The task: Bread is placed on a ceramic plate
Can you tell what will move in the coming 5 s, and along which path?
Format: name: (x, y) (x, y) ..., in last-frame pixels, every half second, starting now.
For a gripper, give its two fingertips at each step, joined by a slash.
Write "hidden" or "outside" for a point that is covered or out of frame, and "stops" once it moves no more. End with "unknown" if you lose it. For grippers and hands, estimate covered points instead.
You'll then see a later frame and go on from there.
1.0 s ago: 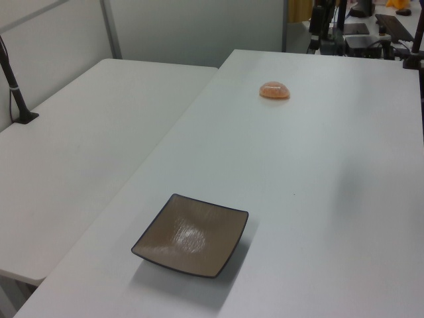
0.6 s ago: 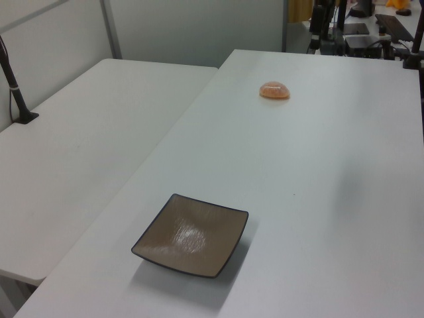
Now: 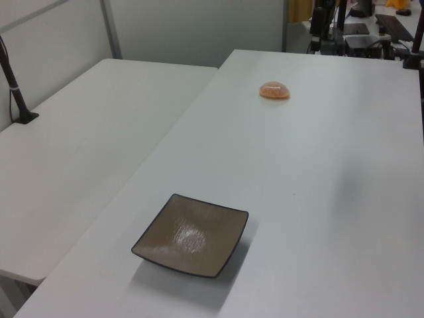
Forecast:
oval bread roll: (274, 91) (274, 91) (274, 91) (274, 91) (274, 91) (274, 91) (273, 88) (273, 63) (287, 43) (286, 57) (268, 88)
gripper: (322, 40)/(314, 50) (316, 29)/(305, 38) (298, 24)/(283, 31) (288, 49)/(272, 57) (286, 69)/(271, 78) (282, 84)/(268, 94) (278, 86)/(268, 93) (275, 63)/(269, 67) (287, 38)/(281, 42) (289, 53)/(285, 57) (268, 89)/(263, 93)

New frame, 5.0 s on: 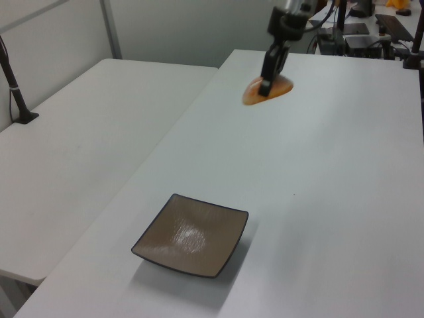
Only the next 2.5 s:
oval bread roll: (267, 89) (219, 161) (200, 215) (196, 233) (195, 239) (195, 239)
gripper: (266, 91)/(261, 95) (220, 157)/(213, 165) (200, 213)/(192, 224) (198, 224)/(187, 241) (195, 188)/(177, 208) (239, 89)/(214, 98)

